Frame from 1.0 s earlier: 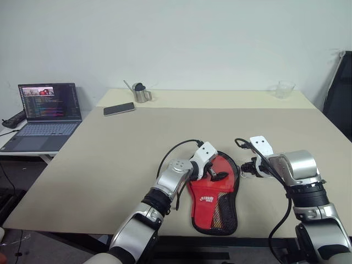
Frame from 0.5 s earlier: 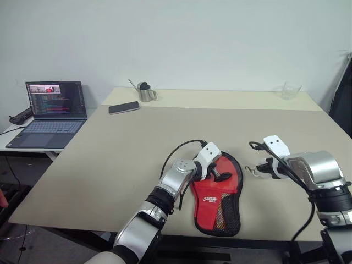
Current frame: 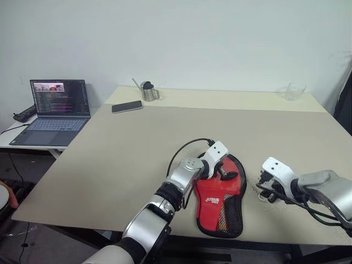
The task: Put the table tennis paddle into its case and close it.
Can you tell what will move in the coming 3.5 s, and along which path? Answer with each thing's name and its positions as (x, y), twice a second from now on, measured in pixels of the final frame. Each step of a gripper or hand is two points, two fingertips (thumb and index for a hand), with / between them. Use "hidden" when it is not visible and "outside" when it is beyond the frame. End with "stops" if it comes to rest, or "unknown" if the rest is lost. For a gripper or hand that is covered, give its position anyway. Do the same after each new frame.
white plush zipper charm: (271, 195) (272, 211) (272, 231) hidden (267, 262) hidden (238, 262) (233, 255)
left gripper: (235, 172)/(238, 174) (238, 174)/(240, 175) (240, 175)/(243, 177) (240, 175)/(243, 177) (240, 175)/(242, 177) (238, 174)/(240, 175) (198, 134)/(206, 154) (127, 151)/(135, 170)
right gripper: (261, 190)/(260, 194) (261, 208)/(259, 215) (260, 230)/(259, 240) outside (250, 262)/(252, 263) (246, 202)/(256, 235) (252, 145)/(250, 164) (293, 137)/(290, 153)
human hand: (17, 207)/(8, 206) (20, 209)/(12, 206) (23, 210)/(15, 207) (29, 213)/(22, 210) (27, 210)/(19, 208) outside outside outside

